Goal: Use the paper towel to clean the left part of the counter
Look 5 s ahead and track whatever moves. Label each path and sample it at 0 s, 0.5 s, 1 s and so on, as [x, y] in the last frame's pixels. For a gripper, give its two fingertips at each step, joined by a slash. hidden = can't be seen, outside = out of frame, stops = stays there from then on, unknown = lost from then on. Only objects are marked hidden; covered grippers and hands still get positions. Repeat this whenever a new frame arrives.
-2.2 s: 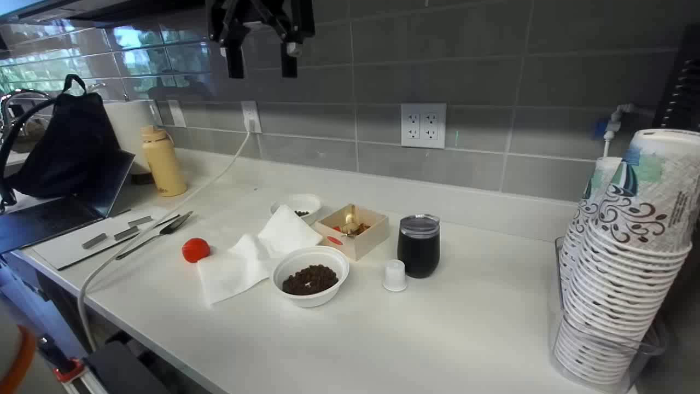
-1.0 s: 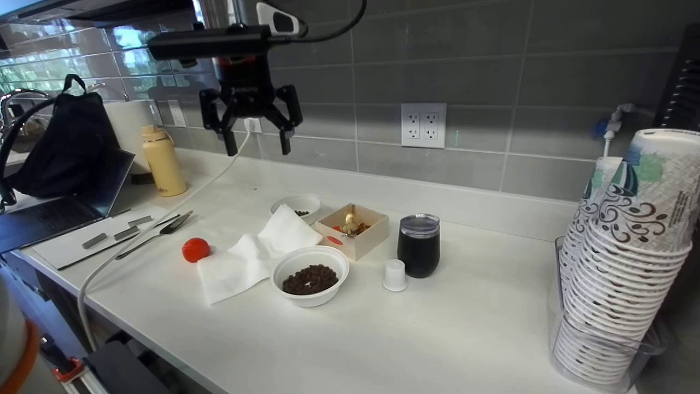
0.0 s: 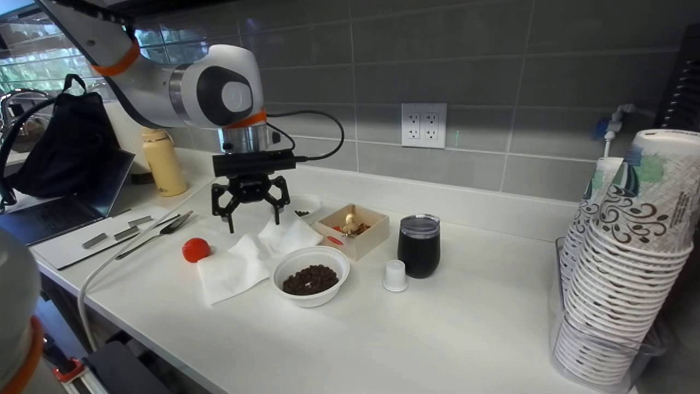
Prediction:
white paper towel: [256, 254] [256, 254] [256, 254] [256, 256] [258, 255] [259, 251] [257, 238] [261, 220] [313, 220] [383, 238] [406, 292]
gripper: [276, 223]/[235, 231] [279, 238]/[241, 245] [279, 252]/[241, 258] [281, 258]/[244, 264] [274, 261]/[259, 264] [267, 259]/[264, 259] [257, 235]/[254, 236] [252, 214]/[248, 214] [293, 220]/[289, 219] [365, 228]/[361, 226] [387, 281]/[383, 279]

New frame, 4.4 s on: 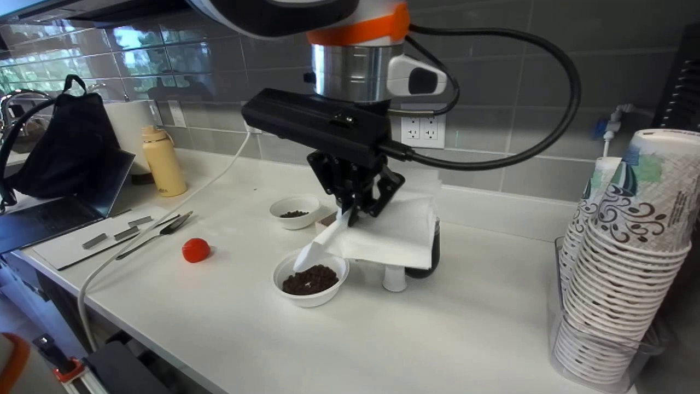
white paper towel: [378, 228] [402, 282] [410, 326] [397, 356] [427, 366] [458, 361] [442, 326] [450, 344] [465, 346] [448, 319] [431, 321]
small white plastic cup: [395, 276] hidden hidden hidden hidden [394, 275] [388, 270] [386, 269] [386, 269] [384, 269] [381, 267]
gripper: [353, 225]/[348, 223] [386, 268]/[382, 266] [386, 325]/[382, 322] [385, 359]/[381, 355] outside [446, 364]/[442, 361] [427, 325]/[424, 323] [440, 347]/[436, 344] [461, 349]/[457, 346] [436, 312]/[433, 309] [420, 334]/[417, 332]

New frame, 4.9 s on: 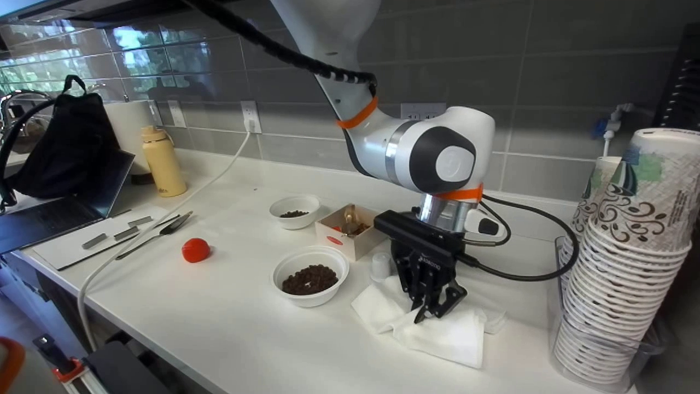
white paper towel: [429, 322] [437, 317] [444, 312] [444, 313] [413, 333] [381, 353] [371, 373] [379, 390] [389, 391] [423, 391] [470, 382]
small white plastic cup: [381, 267] [381, 267] [381, 267] [381, 267] hidden hidden hidden [362, 262] stops
gripper: [418, 323]/[415, 320] [438, 352]/[435, 349] [467, 337]/[463, 335] [437, 312]/[434, 309] [397, 322]/[394, 319] [359, 349]/[356, 346] outside/[343, 393] outside outside outside outside

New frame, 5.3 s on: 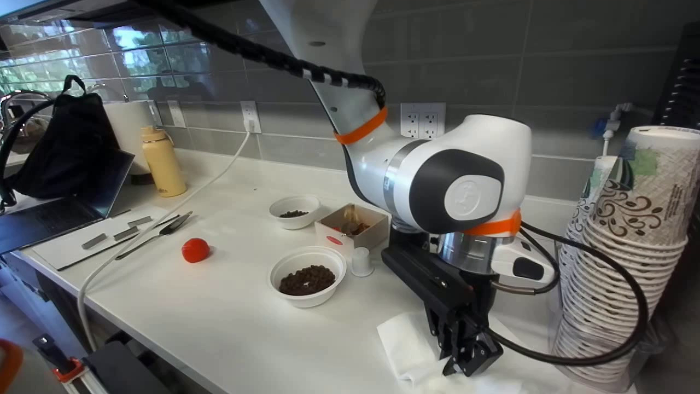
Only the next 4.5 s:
white paper towel: [457, 366] [433, 356] [418, 325] [405, 293] [392, 260] [322, 246] [252, 232] [241, 253] [242, 257] [242, 265]
gripper: [449, 376]/[445, 372] [420, 360]/[416, 357] [401, 393]/[398, 389] [412, 358]/[408, 354] [364, 265]/[361, 263] [282, 212]/[278, 211] [240, 222]/[237, 222] [244, 250]/[241, 250] [248, 255]/[245, 255] [263, 251]/[239, 251]

